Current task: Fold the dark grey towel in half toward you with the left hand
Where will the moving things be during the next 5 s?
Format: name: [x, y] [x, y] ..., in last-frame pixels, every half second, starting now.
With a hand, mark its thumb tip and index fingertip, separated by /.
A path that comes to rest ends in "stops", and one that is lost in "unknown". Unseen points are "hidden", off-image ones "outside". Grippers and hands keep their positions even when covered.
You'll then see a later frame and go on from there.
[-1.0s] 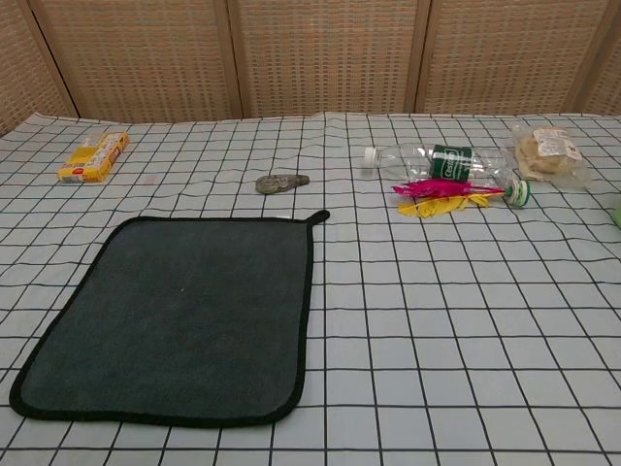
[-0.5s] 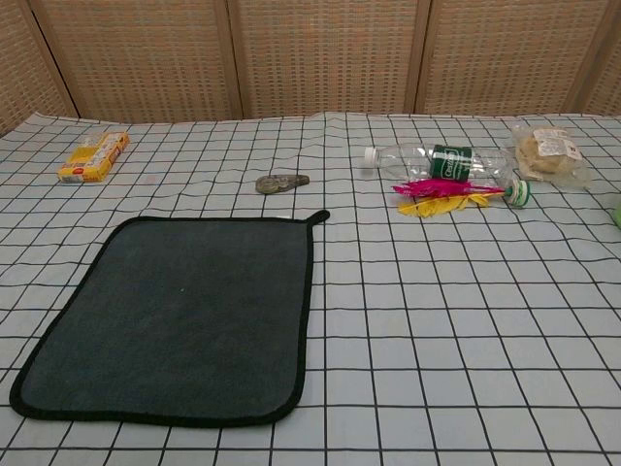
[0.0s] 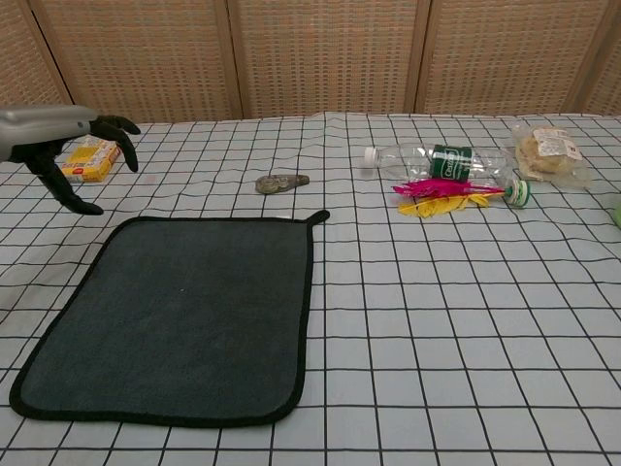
dark grey and yellow towel: [182, 318] [182, 318] [182, 318] [182, 318] [182, 318] [182, 317] [177, 329] [172, 345] [169, 353] stops
five-fingered robot hand: [101, 212]/[135, 170] [196, 218]/[212, 202] [222, 230]/[235, 215] [227, 231]/[234, 219] [226, 230]/[229, 220] [225, 231]/[225, 222] [200, 260]/[201, 251] [169, 302]/[173, 293] [149, 349]/[153, 341] [150, 377]/[158, 369] [149, 401]/[160, 389]

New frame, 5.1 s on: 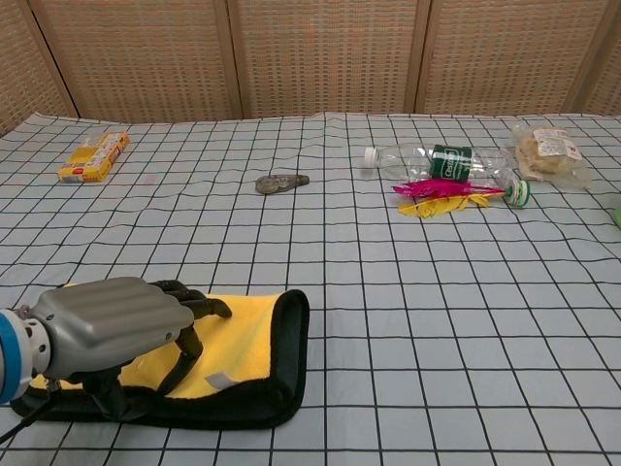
five-fingered robot hand: [148, 406]/[160, 393] [153, 411]/[168, 398] [156, 415]/[179, 401] [148, 393]/[235, 306] [123, 358]/[225, 225] [194, 420]/[291, 319] [248, 417]/[314, 354] [264, 394]/[292, 367] [270, 386]/[281, 369] [289, 412]/[293, 397] [256, 408]/[324, 294]

